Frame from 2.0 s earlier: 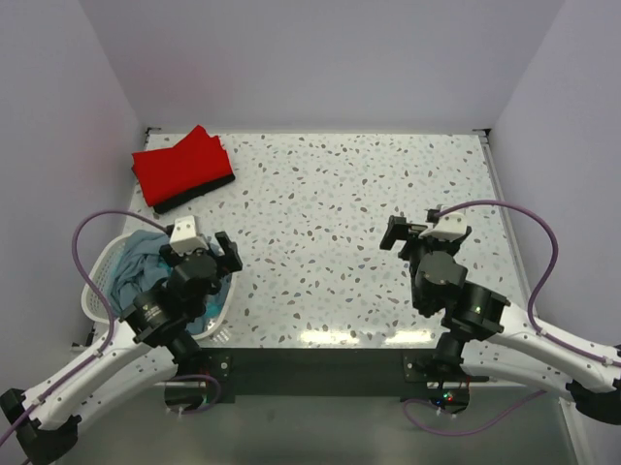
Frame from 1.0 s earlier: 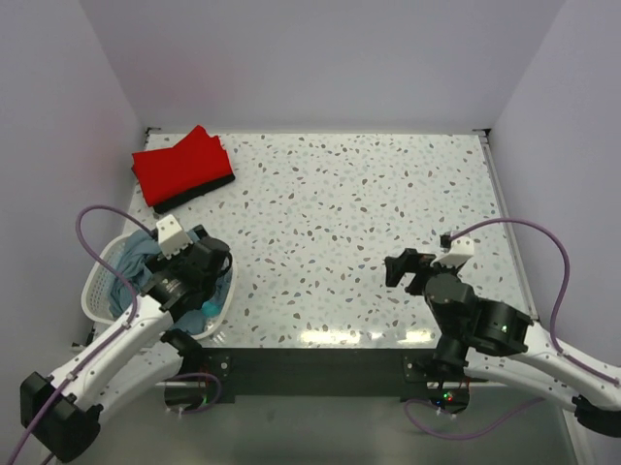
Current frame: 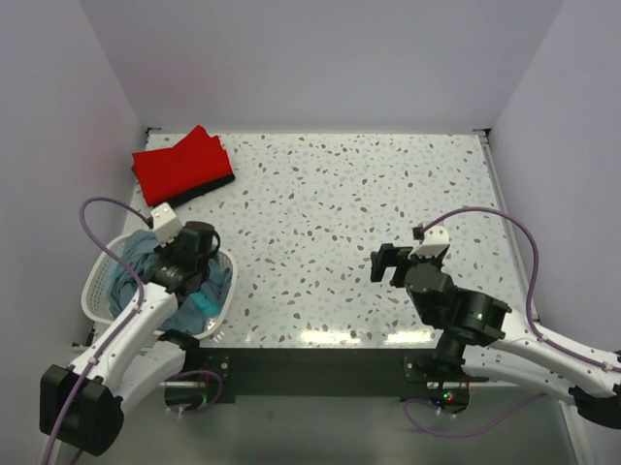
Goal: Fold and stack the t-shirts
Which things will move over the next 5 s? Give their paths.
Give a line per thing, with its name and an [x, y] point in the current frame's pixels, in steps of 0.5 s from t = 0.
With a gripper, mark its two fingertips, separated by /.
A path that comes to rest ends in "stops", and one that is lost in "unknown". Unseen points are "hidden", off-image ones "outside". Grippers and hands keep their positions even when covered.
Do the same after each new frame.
grey-blue t-shirt: [163, 278] [192, 252] [285, 174] [346, 240] [347, 242] [347, 242] [347, 242] [347, 242] [347, 241] [343, 239] [335, 241]
robot's left gripper: [180, 250]/[180, 250] [196, 179]/[196, 179] [279, 121]/[279, 121] [315, 200]/[337, 204] [273, 213]/[301, 213] [249, 201]/[270, 199] [255, 200]/[274, 200] [258, 199]/[272, 199] [268, 196]/[268, 196] [251, 182]/[251, 182] [225, 195]/[225, 195]
robot's right gripper: [371, 253]/[408, 250] [366, 239]/[404, 237] [369, 227]/[408, 225] [370, 229]/[410, 227] [363, 248]/[400, 247] [362, 265]/[397, 264] [376, 263]/[410, 263] [377, 263]/[411, 263] [375, 264]/[409, 263] [365, 267]/[400, 265] [378, 257]/[411, 261]

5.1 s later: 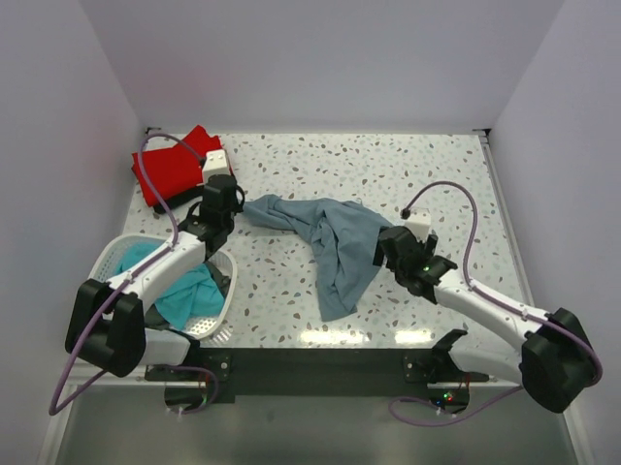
grey-blue t-shirt: [333, 242] [333, 242] [333, 242] [334, 235] [319, 212] [302, 211] [320, 250] [315, 268] [313, 275] stops
robot's left gripper: [225, 195]/[225, 195] [225, 194]/[225, 194] [224, 195]/[224, 195] [223, 194]/[223, 194] [179, 138]/[179, 138] [101, 141]/[101, 141] [198, 171]/[198, 171] [186, 203]/[186, 203] [194, 206]/[194, 206] stops
robot's right gripper: [383, 251]/[413, 257] [386, 239]/[407, 244] [383, 227]/[398, 232] [389, 222]/[389, 222] [434, 150]/[434, 150] [509, 147]/[509, 147] [451, 189]/[451, 189] [414, 250]/[435, 256] [407, 250]/[427, 256] [404, 254]/[421, 259] [411, 249]/[411, 249]

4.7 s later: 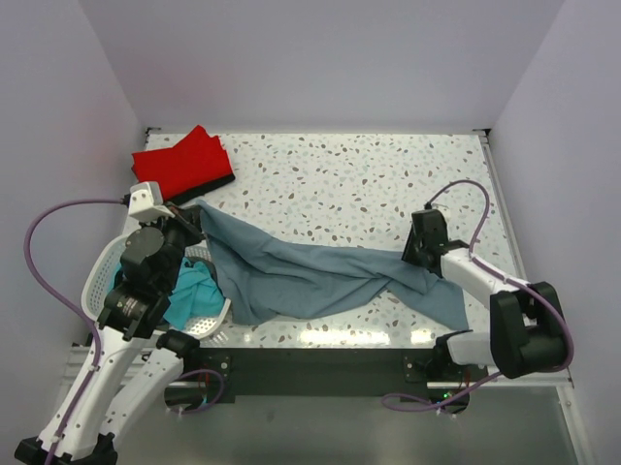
grey-blue t-shirt: [312, 275] [315, 271] [323, 262] [325, 256] [325, 215] [325, 258] [296, 295] [315, 267] [320, 241] [312, 241] [350, 208]
robot's left gripper: [198, 206]/[198, 206] [198, 206]/[198, 206] [174, 212]/[174, 212] [184, 190]/[184, 190] [149, 109]/[149, 109] [7, 140]/[7, 140] [1, 134]/[1, 134] [156, 84]/[156, 84] outside [123, 54]/[123, 54] [194, 45]/[194, 45]
robot's right gripper: [408, 255]/[417, 257] [418, 232]/[418, 232] [463, 208]/[463, 208] [469, 193]/[469, 193] [552, 149]/[552, 149] outside [617, 168]/[617, 168] [600, 168]/[600, 168] outside [592, 155]/[592, 155] [579, 133]/[579, 133]

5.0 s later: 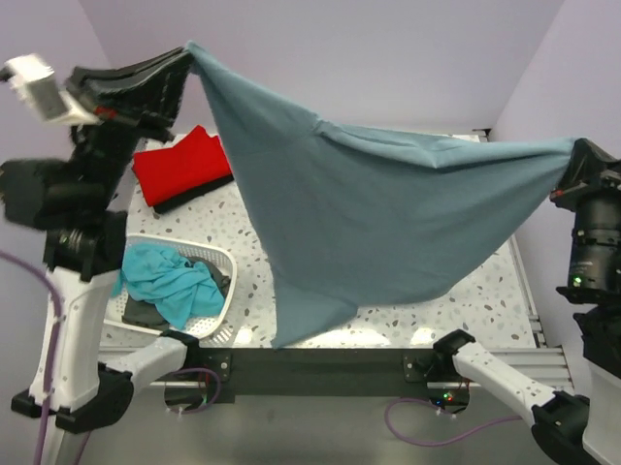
grey-blue t-shirt: [354, 203] [294, 268] [286, 328] [313, 301] [342, 287] [357, 279] [357, 279] [357, 279] [357, 277] [359, 269] [360, 265]
robot's left gripper: [185, 48]/[185, 48] outside outside [223, 53]/[223, 53] [258, 99]/[291, 104] [266, 193]/[296, 196] [286, 215]/[315, 216] [291, 210]/[319, 210] [281, 206]/[307, 204] [277, 197]/[303, 193] [273, 193]/[299, 189]
robot's right gripper: [582, 134]/[583, 134] outside outside [544, 125]/[544, 125] [473, 124]/[516, 134] [424, 176]/[462, 183] [384, 205]/[416, 209] [376, 207]/[405, 213] [381, 199]/[409, 206] [401, 184]/[424, 200] [413, 183]/[433, 202]

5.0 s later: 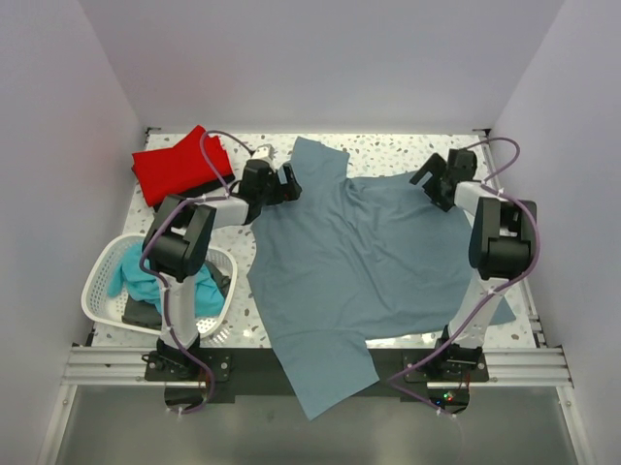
grey-blue t-shirt: [360, 265] [360, 265] [360, 265] [360, 265] [357, 254] [352, 233] [347, 218] stops
robot's left gripper: [274, 193]/[300, 189] [263, 174]/[293, 170] [267, 230]/[296, 230] [268, 239]/[297, 239] [267, 223]/[295, 221] [270, 198]/[297, 195] [268, 180]/[293, 176] [257, 178]/[284, 174] [262, 221]/[293, 225] [263, 289]/[295, 295] [257, 320]/[287, 325]
robot's right gripper: [412, 182]/[432, 201] [423, 186]/[447, 205] [398, 225]/[426, 238] [390, 237]/[417, 248] [385, 221]/[411, 232] [378, 202]/[404, 213] [374, 190]/[399, 200] [376, 194]/[402, 203] [383, 210]/[410, 220] [392, 226]/[420, 236] [400, 238]/[430, 248]

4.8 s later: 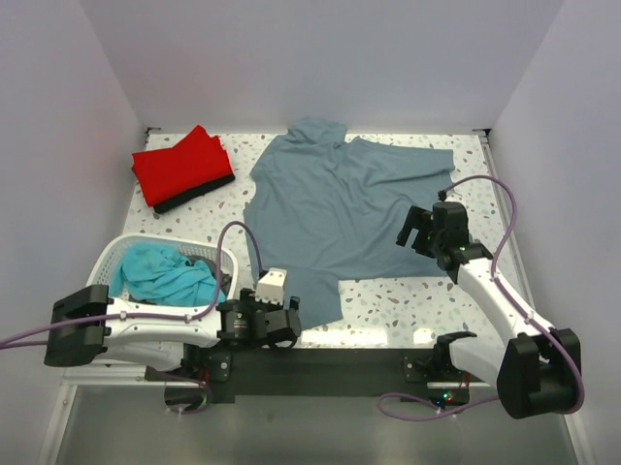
robot's left gripper: [259, 315]/[291, 321] [267, 323]/[291, 326] [265, 332]/[286, 334] [268, 333]/[282, 334] [273, 330]/[277, 330] [288, 310]/[288, 310] [280, 278]/[280, 278] [280, 282]/[280, 282] [277, 282]/[277, 282] stops
robot's right gripper: [399, 236]/[429, 246] [400, 238]/[430, 248] [401, 238]/[431, 248] [401, 238]/[431, 249] [403, 238]/[433, 249] [420, 247]/[451, 260] [454, 252]/[481, 273] [466, 257]/[490, 279] [475, 263]/[490, 281] [474, 265]/[483, 275] [478, 270]/[478, 270]

